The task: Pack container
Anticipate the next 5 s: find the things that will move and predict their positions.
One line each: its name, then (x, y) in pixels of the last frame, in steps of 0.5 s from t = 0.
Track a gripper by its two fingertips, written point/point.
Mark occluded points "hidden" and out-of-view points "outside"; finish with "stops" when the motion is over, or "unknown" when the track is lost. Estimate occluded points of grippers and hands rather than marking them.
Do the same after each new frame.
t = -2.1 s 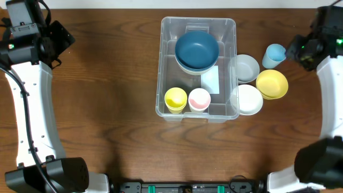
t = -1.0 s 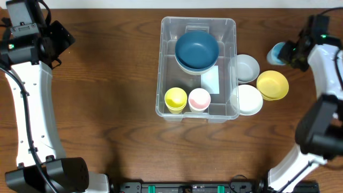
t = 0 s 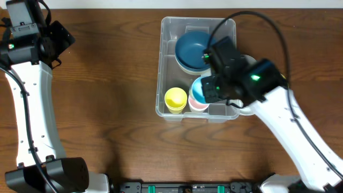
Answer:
light blue cup: (202, 91) (199, 100) stops
yellow bowl: (272, 85) (272, 85) (272, 85) (272, 85) (272, 85) (272, 85) (272, 85) (272, 86) (274, 90) (281, 91) (282, 78)
robot's right gripper: (211, 89)/(212, 89) (207, 96)/(210, 95) (216, 91)/(222, 90) (285, 80)/(307, 89) (282, 89)/(300, 102) (282, 95)/(296, 107) (279, 92)/(292, 103) (276, 94)/(286, 103) (283, 99)/(283, 99) (291, 104)/(291, 104) (294, 87)/(294, 87)

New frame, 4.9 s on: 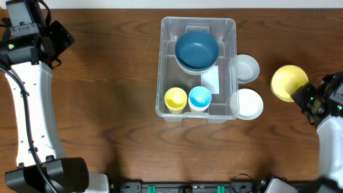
yellow bowl: (289, 83) (250, 57) (220, 56) (209, 69) (209, 72) (212, 82) (212, 86) stops
robot's right gripper: (298, 92)/(298, 92) (268, 55)/(268, 55) (228, 56)/(228, 56) (226, 72)/(226, 72) (219, 69)/(227, 69) (221, 71)/(227, 71) (221, 71)/(228, 71) (246, 75)/(257, 76) (255, 90)/(269, 94) (254, 104)/(268, 108) (250, 106)/(266, 110)

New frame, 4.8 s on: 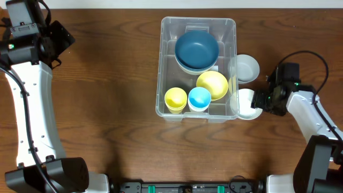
white bowl: (247, 104) (244, 104) (246, 86) (247, 69) (234, 75) (220, 81) (215, 83) stops
robot's right gripper: (252, 102)/(268, 107) (257, 108)/(257, 108) (282, 100)/(282, 100) (262, 70)/(262, 70) (231, 74)/(231, 74) (225, 77)/(236, 77) (227, 71)/(237, 72) (207, 66)/(207, 66) (202, 79)/(202, 79) (202, 75)/(202, 75) (199, 72)/(199, 72)

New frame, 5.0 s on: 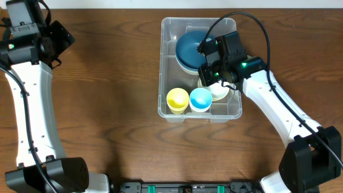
grey bowl: (244, 69) (244, 69) hidden (244, 69) (244, 69) (244, 71) (245, 73) (243, 75) (234, 76) (226, 77) (218, 79)
robot's right gripper: (199, 72)/(199, 72) (197, 83)/(197, 83) (204, 75)/(204, 75) (267, 66)/(286, 72) (266, 66)/(285, 75) (251, 73)/(267, 79) (252, 76)/(253, 76) (260, 80)/(260, 80) (277, 62)/(277, 62) (243, 71)/(243, 71) (234, 78)/(234, 78)

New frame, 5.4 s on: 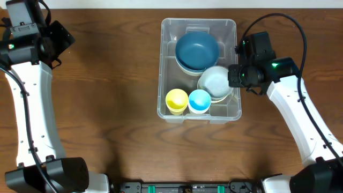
robot's right gripper: (230, 77)/(239, 77) (232, 75)/(241, 75) (231, 71)/(260, 72) (232, 71)/(261, 72) (232, 71)/(261, 72) (230, 55)/(260, 56) (260, 24)/(302, 20) (271, 90)/(314, 86) (256, 103)/(292, 99) (246, 107)/(277, 102) (243, 110)/(273, 105)

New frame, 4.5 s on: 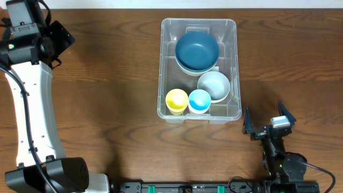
robot's left gripper: (37, 53)/(63, 34) (37, 53)/(63, 34) (37, 53)/(63, 34) (37, 53)/(63, 34) (38, 53)/(63, 33) (3, 78)/(41, 52) (39, 149)/(73, 135) (69, 129)/(95, 117) (77, 118)/(101, 106) (81, 114)/(107, 106) (88, 111)/(117, 109)

